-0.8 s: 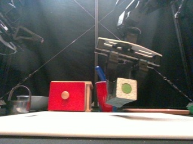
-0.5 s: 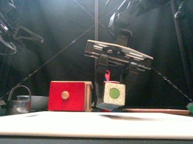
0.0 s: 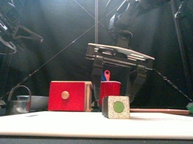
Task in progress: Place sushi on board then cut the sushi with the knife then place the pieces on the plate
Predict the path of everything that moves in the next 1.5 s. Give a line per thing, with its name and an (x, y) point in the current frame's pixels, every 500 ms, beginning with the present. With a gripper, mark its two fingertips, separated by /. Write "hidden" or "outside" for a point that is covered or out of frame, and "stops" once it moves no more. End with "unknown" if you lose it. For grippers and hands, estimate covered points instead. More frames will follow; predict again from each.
left gripper: (42, 41)/(43, 39) (46, 42)/(47, 40) (50, 43)/(51, 41) (55, 44)/(55, 42)
right gripper: (97, 101)/(128, 104) (103, 94)/(123, 96) (108, 87)/(118, 87) (114, 80)/(113, 79)

